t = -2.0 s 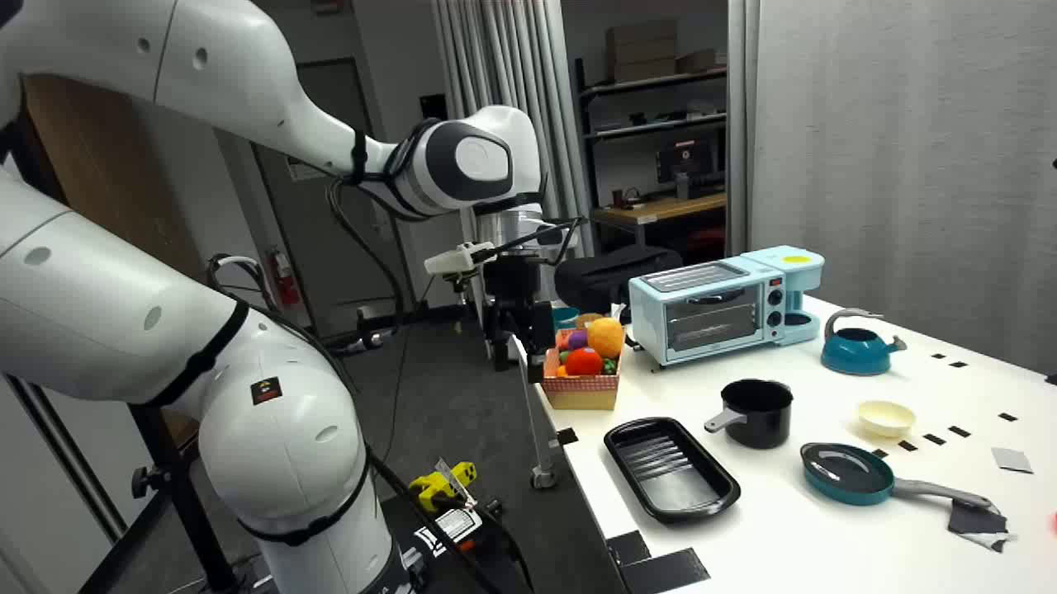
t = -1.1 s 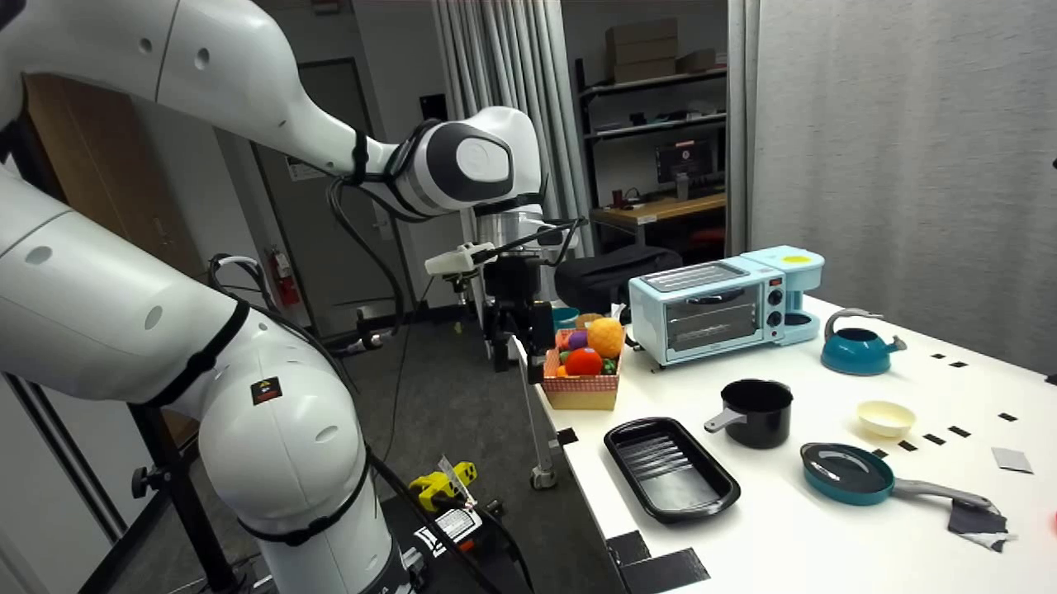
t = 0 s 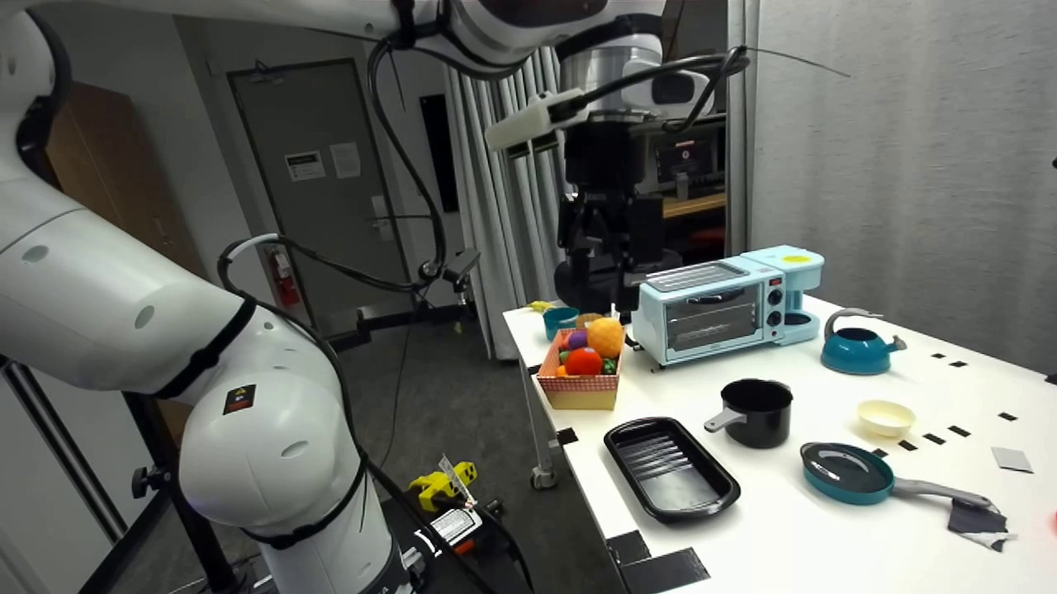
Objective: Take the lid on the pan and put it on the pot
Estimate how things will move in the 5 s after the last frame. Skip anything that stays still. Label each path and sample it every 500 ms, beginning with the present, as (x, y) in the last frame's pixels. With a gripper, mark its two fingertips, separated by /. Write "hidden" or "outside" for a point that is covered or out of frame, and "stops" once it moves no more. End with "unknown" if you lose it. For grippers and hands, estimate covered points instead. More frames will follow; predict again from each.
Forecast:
gripper: (629, 310)/(584, 292) (631, 315)/(587, 296) (692, 314)/(655, 292) (765, 308)/(734, 287) (812, 306)/(780, 284) (810, 308)/(778, 287) (815, 331)/(792, 311) (828, 364)/(809, 345) (855, 399)/(836, 378) (859, 420)/(841, 397) (865, 429)/(848, 405)

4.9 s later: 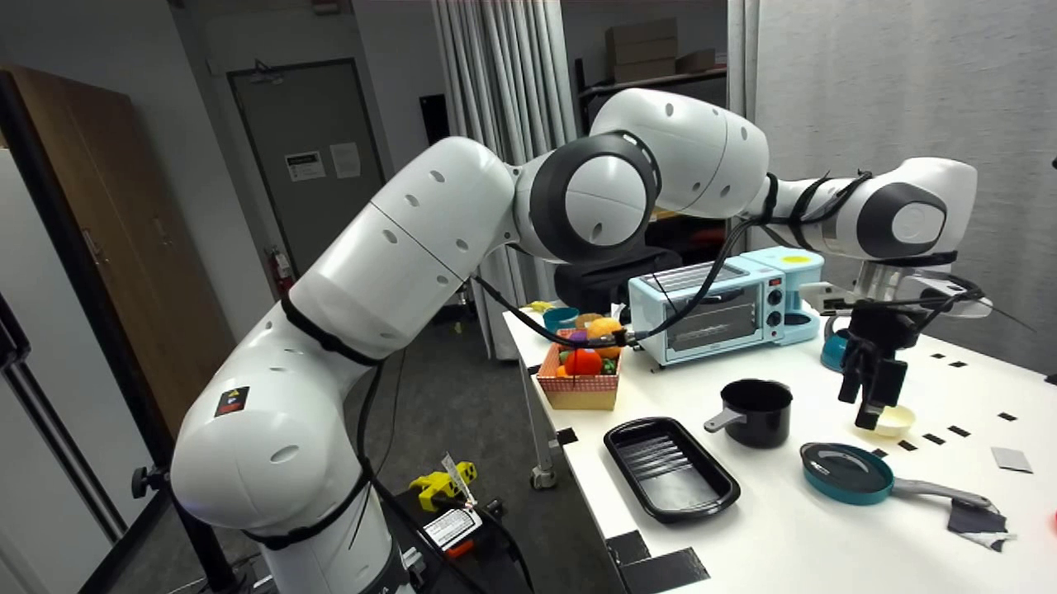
round glass lid: (842, 467) (842, 467) (842, 467) (842, 467) (843, 468) (848, 473) (859, 444) (846, 404) (788, 388) (761, 389) (756, 392)
gripper: (865, 429)/(848, 405) (865, 429)/(848, 405) (862, 448)/(845, 423) (854, 469)/(838, 442) (854, 480)/(842, 459) (856, 474)/(853, 469) (866, 453)/(863, 448) (856, 401)/(851, 396) (792, 382)/(787, 379) (760, 383)/(756, 380) (763, 385)/(753, 377)

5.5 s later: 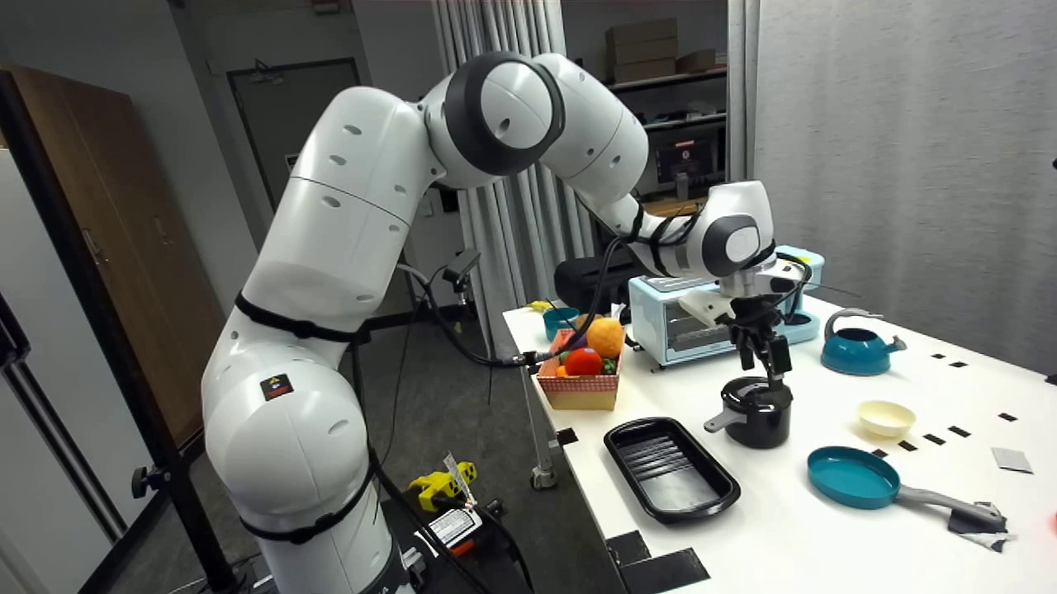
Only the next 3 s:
gripper: (776, 389)/(750, 369) (786, 420)/(757, 399) (783, 437)/(752, 411) (782, 436)/(750, 404) stops

